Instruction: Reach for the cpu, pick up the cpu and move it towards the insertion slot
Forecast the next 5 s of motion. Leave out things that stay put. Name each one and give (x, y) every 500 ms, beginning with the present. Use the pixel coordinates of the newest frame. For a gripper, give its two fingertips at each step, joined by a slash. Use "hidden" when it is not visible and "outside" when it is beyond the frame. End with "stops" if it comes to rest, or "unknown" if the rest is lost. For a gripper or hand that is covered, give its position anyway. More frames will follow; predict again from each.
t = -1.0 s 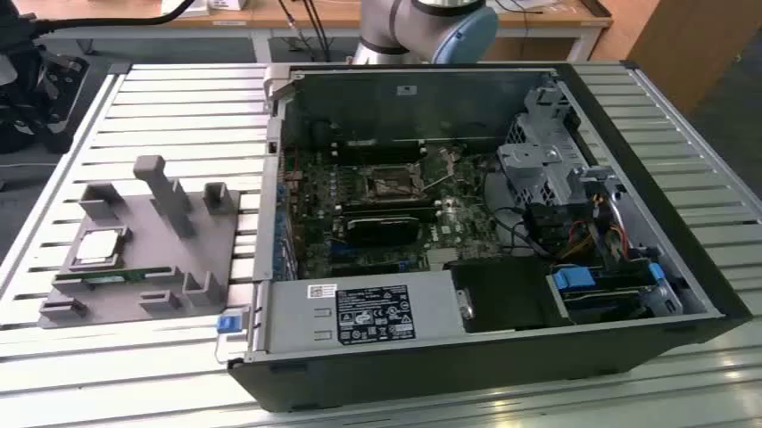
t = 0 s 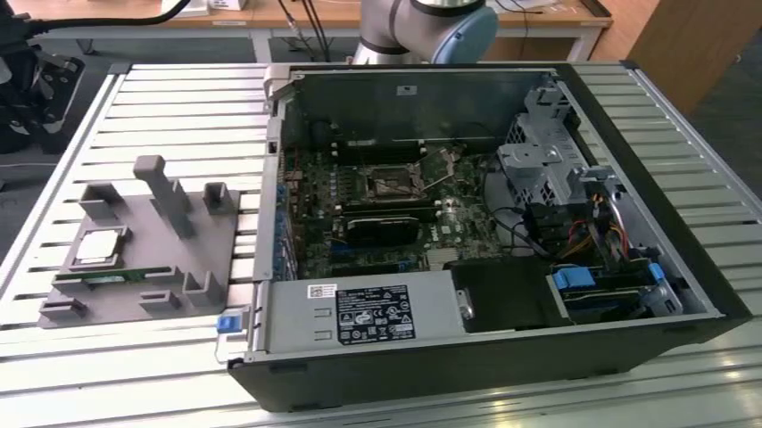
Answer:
black two-finger gripper: (55, 149)/(6, 146) (43, 149)/(1, 147) (30, 150)/(0, 149) (32, 151)/(0, 152) (36, 152)/(0, 157) (45, 157)/(0, 164) (51, 162)/(0, 171) (55, 166)/(0, 175) (58, 170)/(0, 178) stops

